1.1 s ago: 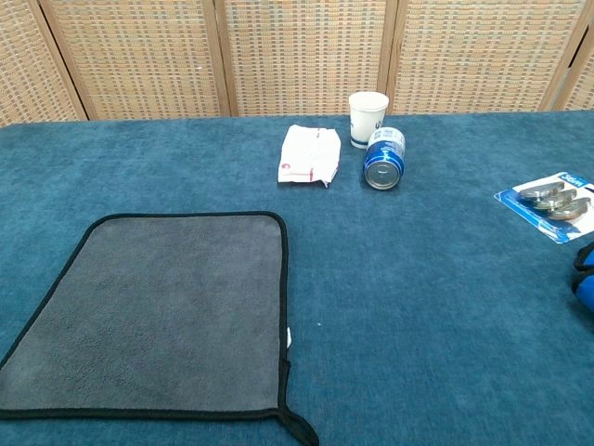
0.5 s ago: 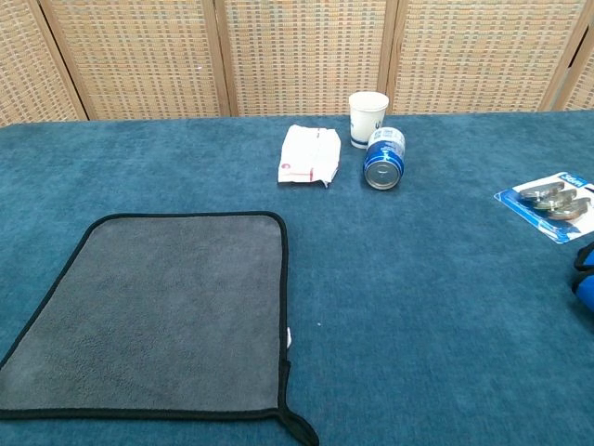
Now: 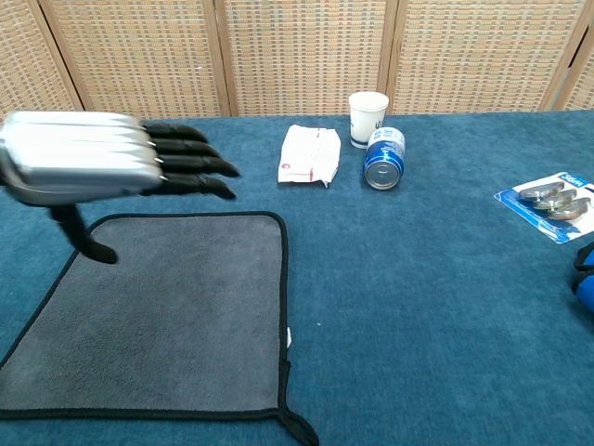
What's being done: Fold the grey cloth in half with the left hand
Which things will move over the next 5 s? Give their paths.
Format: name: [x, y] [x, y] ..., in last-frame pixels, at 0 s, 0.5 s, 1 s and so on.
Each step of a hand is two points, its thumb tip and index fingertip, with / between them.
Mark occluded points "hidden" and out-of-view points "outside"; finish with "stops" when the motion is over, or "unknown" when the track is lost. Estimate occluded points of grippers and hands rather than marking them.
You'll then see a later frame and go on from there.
grey and green cloth: [160, 318] [160, 318] [160, 318] [159, 318] [155, 318] [154, 318] [149, 317] [128, 315] [110, 317] [99, 316] [95, 314]
silver robot hand with black fingers: [114, 258]/[233, 196] [214, 287]/[292, 274] [233, 304]/[303, 295] [239, 309]/[283, 300] [243, 304]/[271, 295] [255, 297]/[269, 292] [249, 293]/[256, 286] [173, 283]/[182, 277] [102, 293]/[115, 285] [58, 294]/[73, 286] [40, 297]/[55, 291]

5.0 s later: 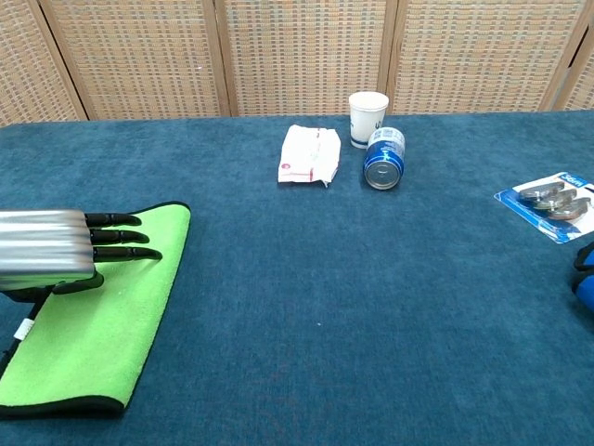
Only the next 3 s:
silver robot hand with black fingers: [40, 297]/[55, 291] [37, 298]/[52, 292] [47, 295]/[71, 291] [38, 295]/[118, 273] [36, 294]/[133, 238] [35, 326]/[126, 251] [9, 359]/[102, 275]

